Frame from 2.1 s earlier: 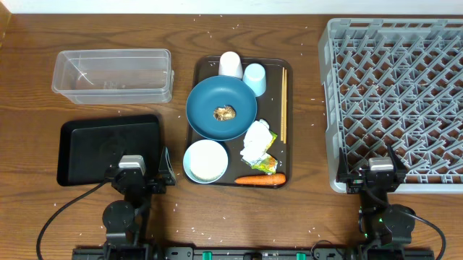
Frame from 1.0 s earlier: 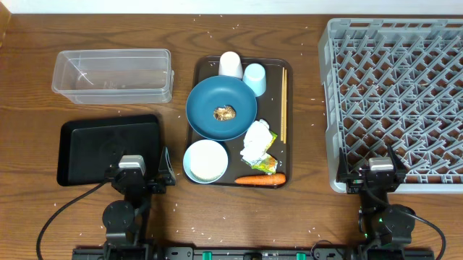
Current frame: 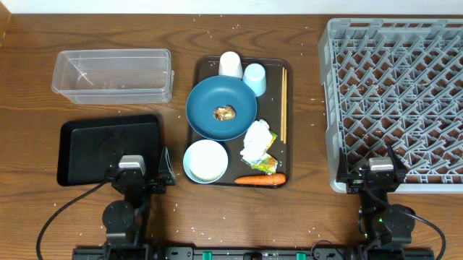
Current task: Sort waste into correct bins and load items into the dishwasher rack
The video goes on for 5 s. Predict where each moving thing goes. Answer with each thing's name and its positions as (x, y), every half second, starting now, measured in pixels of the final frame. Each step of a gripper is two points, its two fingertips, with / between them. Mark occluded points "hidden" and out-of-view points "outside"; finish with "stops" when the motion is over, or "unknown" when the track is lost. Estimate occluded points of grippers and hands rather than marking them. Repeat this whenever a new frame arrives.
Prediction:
robot's left gripper: (129, 148)/(167, 148) (129, 148)/(167, 148) (164, 150)/(191, 156) (185, 153)/(205, 173) (180, 159)/(207, 163) (190, 158)/(224, 166) (205, 164)/(240, 167) (213, 167)/(248, 168) (210, 166)/(244, 168) (214, 160)/(248, 161) (214, 165)/(244, 165)

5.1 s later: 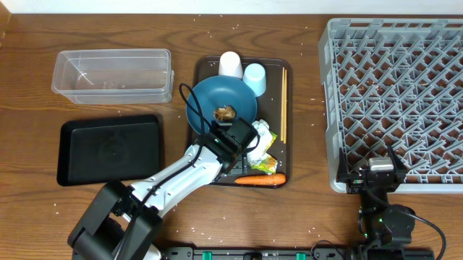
small light blue bowl: (205, 161) (205, 161) (205, 161) (203, 161) (201, 161) (199, 159) (183, 155) (150, 147) (132, 142) (125, 137) (122, 135)
white rice: hidden hidden hidden hidden hidden hidden hidden (150, 150) (129, 148) (119, 148) (117, 157)
robot's left gripper: (215, 164)/(244, 164) (218, 166)/(239, 167) (223, 165)/(236, 166) (226, 167)/(232, 167) (228, 164)/(229, 164) (229, 158)/(229, 158) (212, 149)/(213, 149) (169, 126)/(170, 126) (142, 121)/(142, 121) (125, 119)/(125, 118) (123, 119)/(123, 118)

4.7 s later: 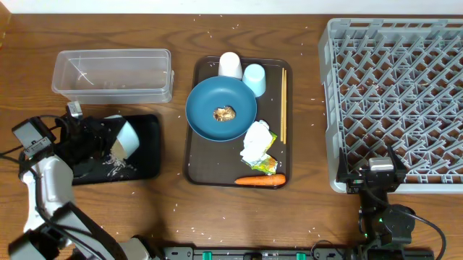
small light blue bowl: (123, 137) (121, 134) (117, 135) (113, 132) (117, 135) (114, 130) (113, 129) (114, 127) (116, 122) (119, 117) (125, 113)
robot's left gripper: (124, 119)/(124, 118) (117, 119)/(117, 119) (110, 120)/(110, 120) (105, 117)/(104, 117) (110, 118)/(110, 118) (109, 116)/(109, 116) (110, 116)/(110, 116) (112, 116)/(111, 116) (116, 115)/(116, 114) (110, 107)/(110, 107) (129, 100)/(129, 99)

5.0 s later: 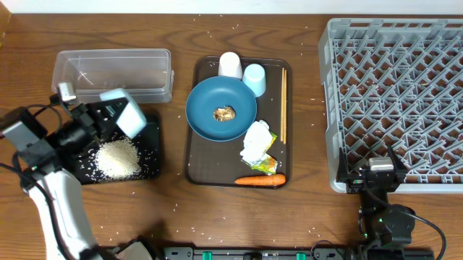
small light blue bowl: (125, 113) (163, 139) (190, 157) (200, 162) (204, 163) (206, 163) (208, 163) (211, 162) (209, 163) (207, 163) (205, 162)
robot's left gripper: (129, 100)/(129, 99) (182, 125)/(183, 125) (220, 147)/(220, 147) (228, 157)/(229, 157) (231, 158)/(233, 158) (228, 159)/(236, 159) (226, 161)/(237, 161) (235, 158)/(246, 158) (229, 166)/(240, 166) (232, 164)/(233, 164) (233, 155)/(234, 155)

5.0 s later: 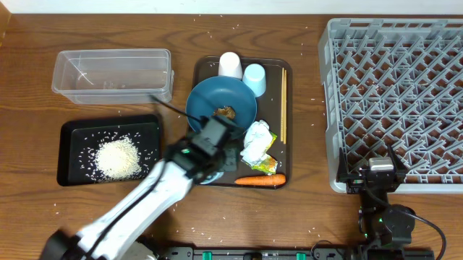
small light blue bowl: (205, 162) (158, 135) (130, 123) (130, 127) (125, 121) (121, 113) (125, 107) (167, 102) (166, 121) (191, 142) (207, 157)
robot's left gripper: (233, 155)/(234, 155) (169, 119)/(170, 118) (126, 111)/(126, 110) (125, 112)/(125, 111) (118, 104)/(118, 104) (115, 97)/(115, 97) (124, 94)/(124, 94) (172, 92)/(172, 92) (181, 109)/(182, 108) (225, 144)/(226, 144) (232, 160)/(233, 160)

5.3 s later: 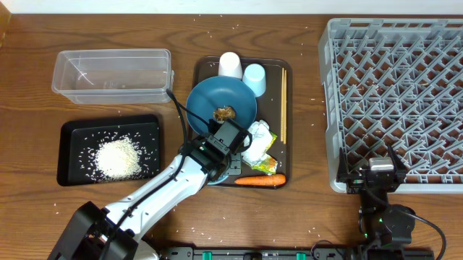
dark blue plate: (221, 108) (221, 108) (221, 108) (221, 108) (221, 108) (220, 108) (218, 107) (217, 106) (216, 105) (185, 110) (147, 120)
brown food scrap: (224, 113) hidden hidden hidden hidden hidden hidden hidden hidden hidden (143, 136)
robot's left gripper: (226, 160)/(242, 161) (227, 152)/(244, 153) (233, 121)/(256, 127) (248, 110)/(269, 116) (246, 113)/(263, 119) (251, 115)/(259, 118) (259, 120)/(260, 121) (257, 119)/(258, 119) (257, 109)/(257, 109) (219, 96)/(219, 96) (173, 95)/(174, 94)

